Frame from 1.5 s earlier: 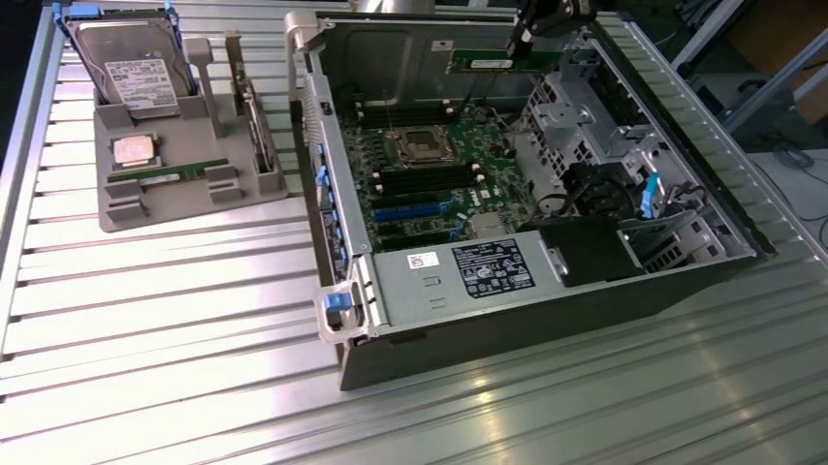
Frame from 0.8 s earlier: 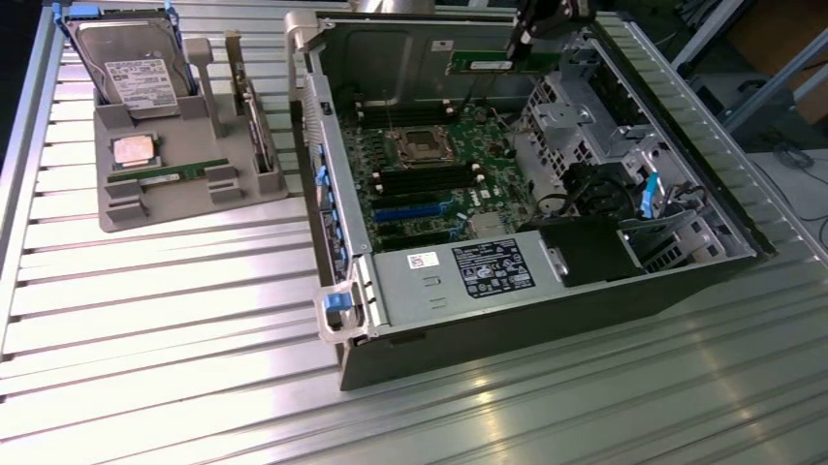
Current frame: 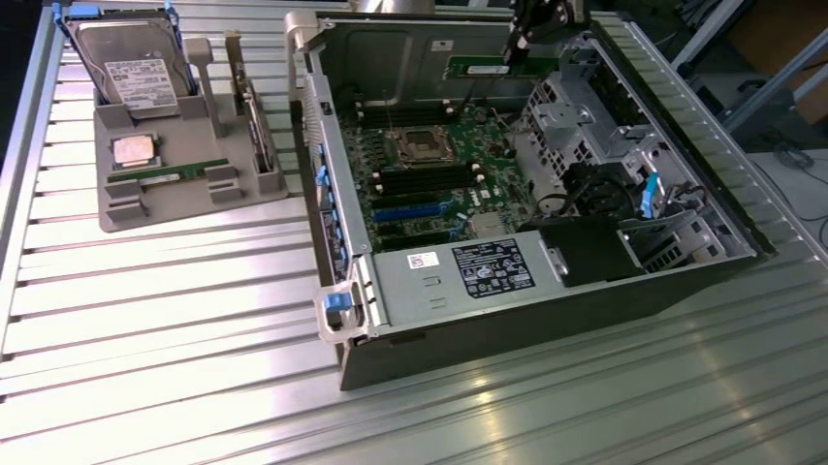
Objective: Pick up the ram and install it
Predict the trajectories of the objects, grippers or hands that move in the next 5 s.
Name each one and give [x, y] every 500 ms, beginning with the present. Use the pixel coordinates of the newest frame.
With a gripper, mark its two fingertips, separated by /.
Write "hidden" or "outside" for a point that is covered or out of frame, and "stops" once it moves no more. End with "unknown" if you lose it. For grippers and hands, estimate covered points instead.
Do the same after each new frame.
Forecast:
green RAM stick: [502, 67] [501, 69] [500, 71] [500, 73] [499, 76] [498, 78] [498, 80] [497, 82] [496, 84] stops
black robot gripper: [515, 67]/[514, 61] [514, 69]/[513, 63] [513, 71]/[512, 65] [513, 73]/[511, 67] [512, 76]/[511, 69] [511, 78]/[510, 72] [511, 80]/[509, 74] [510, 82]/[509, 76] [509, 84]/[508, 78] stops

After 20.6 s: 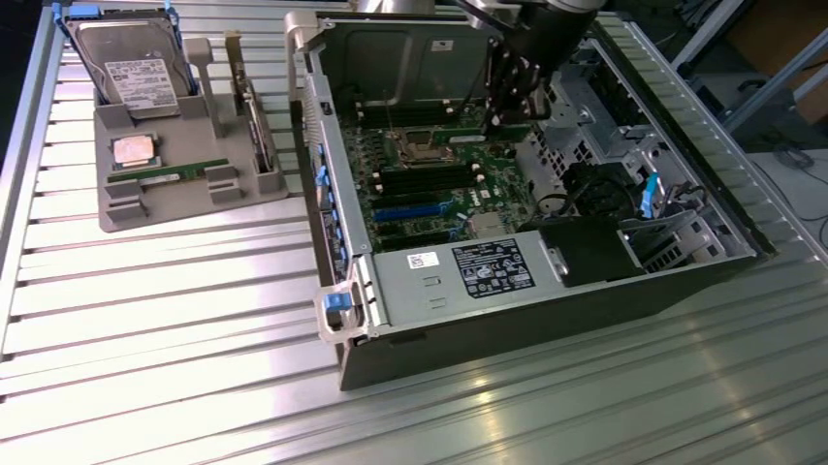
green RAM stick: [479, 136] [478, 138] [477, 139] [477, 141] [477, 143] [476, 144] [476, 146] [475, 148] stops
black robot gripper: [490, 136]/[489, 129] [490, 138]/[488, 131] [489, 139]/[488, 133] [488, 141]/[487, 135] [488, 143]/[486, 136] [487, 144]/[485, 138] [486, 146]/[485, 139] [485, 148]/[484, 141] stops

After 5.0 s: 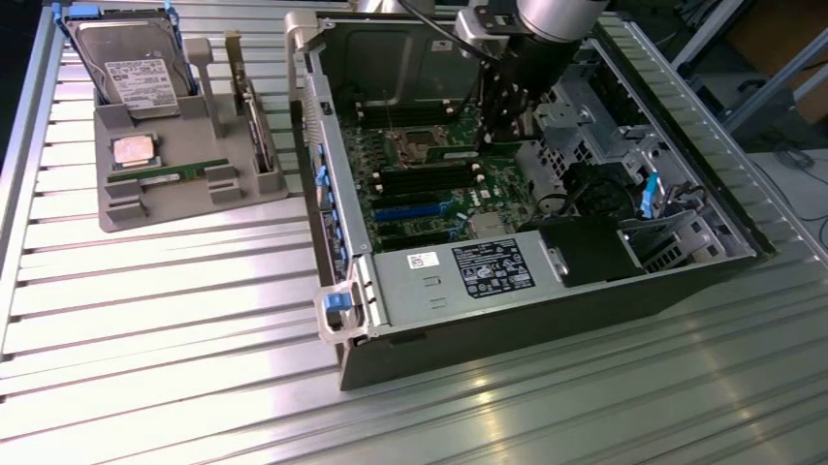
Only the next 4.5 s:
green RAM stick: [472, 152] [472, 154] [471, 156] [470, 157] [470, 159] [469, 159] [468, 160] [464, 162] [460, 163] [455, 164]
black robot gripper: [483, 152]/[481, 146] [483, 154]/[481, 147] [482, 156]/[480, 149] [481, 157]/[479, 151] [480, 159]/[479, 152] [480, 159]/[478, 153] [479, 160]/[477, 154] [475, 162]/[473, 156] [470, 163]/[469, 156] [465, 164]/[464, 157]

